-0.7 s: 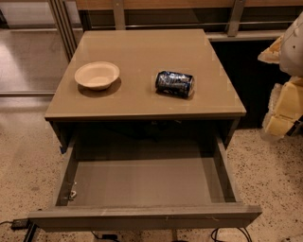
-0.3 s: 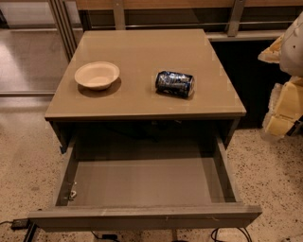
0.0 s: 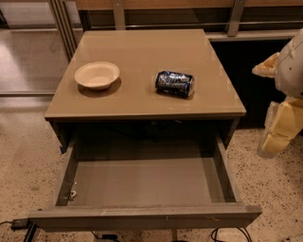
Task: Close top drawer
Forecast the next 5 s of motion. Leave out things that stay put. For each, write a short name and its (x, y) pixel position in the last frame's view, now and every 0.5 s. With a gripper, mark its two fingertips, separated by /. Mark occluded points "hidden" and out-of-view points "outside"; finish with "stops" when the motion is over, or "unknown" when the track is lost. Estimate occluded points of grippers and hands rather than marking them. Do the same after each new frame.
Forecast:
robot gripper with yellow fingers: (252, 71)/(264, 155) (245, 107)/(254, 181) (240, 143)/(245, 183) (238, 167)/(240, 176) (238, 168)/(240, 175) (223, 187)/(225, 194) (211, 204)/(213, 212) (199, 222)/(202, 229) (191, 227)/(194, 234) (186, 222)/(188, 229) (185, 217)/(187, 225)

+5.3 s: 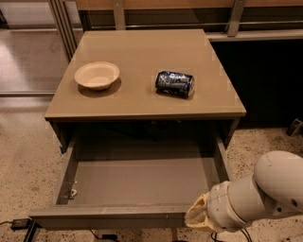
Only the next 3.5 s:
gray top drawer: (145, 176) (145, 175) (145, 164) (145, 149) (145, 141) (145, 135) (145, 129) (145, 125)
robot gripper with yellow fingers: (185, 217)/(187, 225) (185, 214)/(188, 238) (187, 198)/(199, 240) (188, 177)/(193, 227) (188, 170)/(188, 183) (191, 160)/(192, 187) (194, 151)/(195, 192) (196, 145)/(197, 195)

